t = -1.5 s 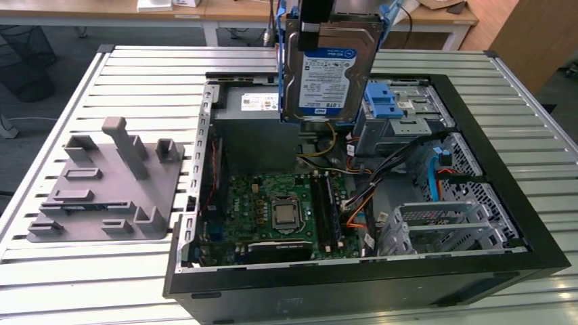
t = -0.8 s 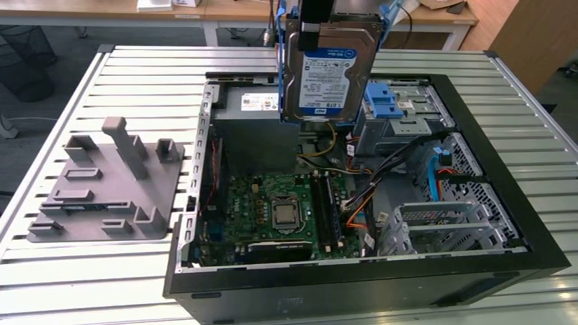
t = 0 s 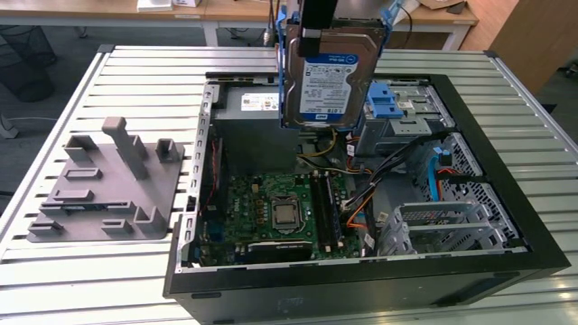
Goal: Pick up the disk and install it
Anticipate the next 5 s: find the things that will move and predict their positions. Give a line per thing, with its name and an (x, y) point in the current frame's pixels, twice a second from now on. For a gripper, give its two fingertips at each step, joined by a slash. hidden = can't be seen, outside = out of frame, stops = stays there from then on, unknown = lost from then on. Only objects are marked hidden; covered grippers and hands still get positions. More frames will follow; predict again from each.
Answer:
hard disk in blue caddy: (331, 73) (332, 81) (334, 89) (336, 96) (338, 104) (346, 110) (355, 113) (366, 113) (369, 116) (373, 123) (380, 134)
gripper: (305, 42)/(306, 56) (306, 47)/(307, 60) (307, 52)/(308, 66) (308, 59)/(310, 74) (310, 70)/(312, 86) (313, 79)/(315, 96) (329, 80)/(331, 97) (339, 81)/(343, 97) (340, 81)/(343, 98) (343, 92)/(347, 110) (348, 104)/(353, 123)

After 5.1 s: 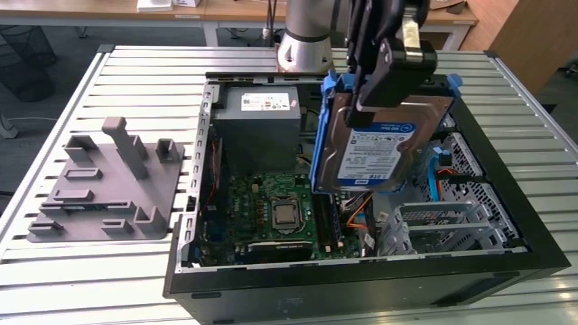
hard disk in blue caddy: (381, 136) (392, 141) (402, 145) (417, 149) (431, 152) (448, 155) (463, 157) (471, 160) (474, 164) (474, 167) (476, 169)
gripper: (351, 104)/(355, 124) (366, 106)/(371, 125) (377, 112)/(383, 132) (385, 120)/(392, 141) (404, 123)/(412, 143) (427, 123)/(436, 144) (449, 124)/(459, 145) (460, 128)/(471, 149) (461, 134)/(473, 155) (461, 137)/(472, 158) (465, 140)/(476, 160)

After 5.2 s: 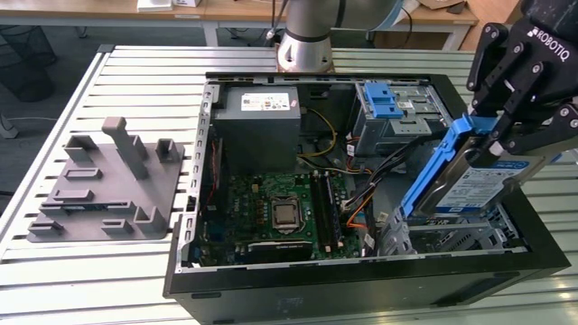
hard disk in blue caddy: (477, 170) (476, 174) (475, 177) (474, 179) (467, 187) (457, 200) (447, 213) (437, 226) (433, 231) stops
gripper: (466, 140)/(477, 161) (466, 143)/(477, 164) (463, 149)/(474, 169) (462, 151)/(473, 171) (462, 151)/(473, 171) (461, 149)/(474, 173) (459, 151)/(472, 177) (455, 158)/(466, 181) (454, 171)/(458, 179) (452, 180)/(452, 180) (449, 185)/(449, 185)

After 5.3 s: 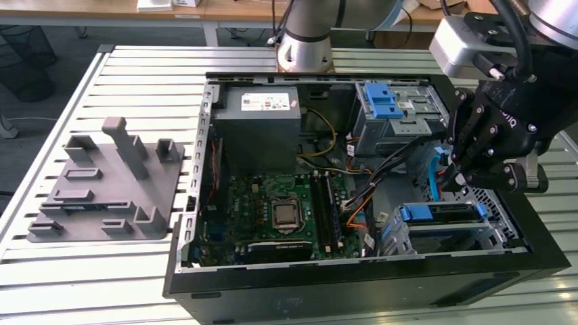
gripper: (448, 186)/(448, 187) (448, 186)/(448, 187) (448, 186)/(448, 187) (451, 186)/(451, 187) (464, 186)/(464, 187) (466, 186)/(467, 187) (466, 186)/(467, 187) (467, 185)/(468, 186) (471, 181)/(471, 181) (468, 176)/(469, 176) (467, 175)/(467, 175)

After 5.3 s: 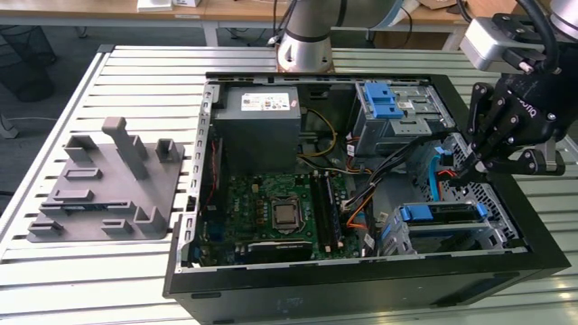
gripper: (467, 175)/(467, 175) (466, 173)/(467, 176) (462, 172)/(465, 177) (460, 171)/(463, 179) (458, 173)/(463, 182) (457, 175)/(462, 184) (457, 177)/(461, 186) (456, 178)/(460, 187) (458, 183)/(460, 186) (463, 192)/(465, 196) (467, 197)/(469, 201)

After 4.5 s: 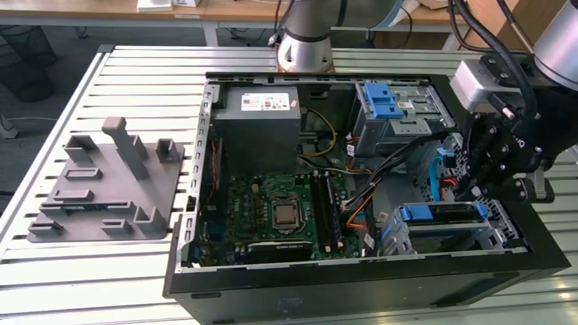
gripper: (463, 192)/(465, 196) (467, 197)/(469, 201) (467, 198)/(469, 203) (465, 200)/(467, 204) (464, 199)/(466, 204) (463, 199)/(464, 203) (462, 199)/(464, 203) (461, 200)/(463, 205) stops

